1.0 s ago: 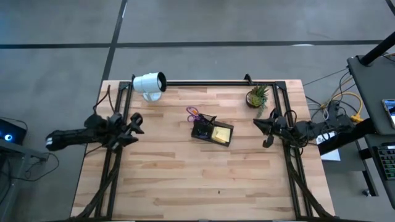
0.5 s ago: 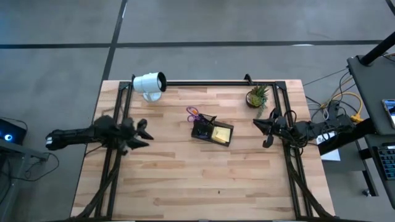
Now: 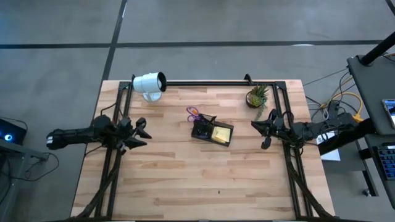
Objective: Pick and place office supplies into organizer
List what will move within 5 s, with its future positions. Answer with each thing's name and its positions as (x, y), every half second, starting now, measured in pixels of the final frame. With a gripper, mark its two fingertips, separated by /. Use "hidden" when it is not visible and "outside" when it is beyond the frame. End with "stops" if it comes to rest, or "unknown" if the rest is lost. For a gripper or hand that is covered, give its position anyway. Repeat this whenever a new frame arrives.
robot's right gripper: (250, 123)/(251, 122) (250, 123)/(251, 122) (251, 122)/(251, 122) (253, 119)/(253, 119) (254, 112)/(255, 111) (254, 112)/(254, 112) (250, 131)/(250, 130) stops

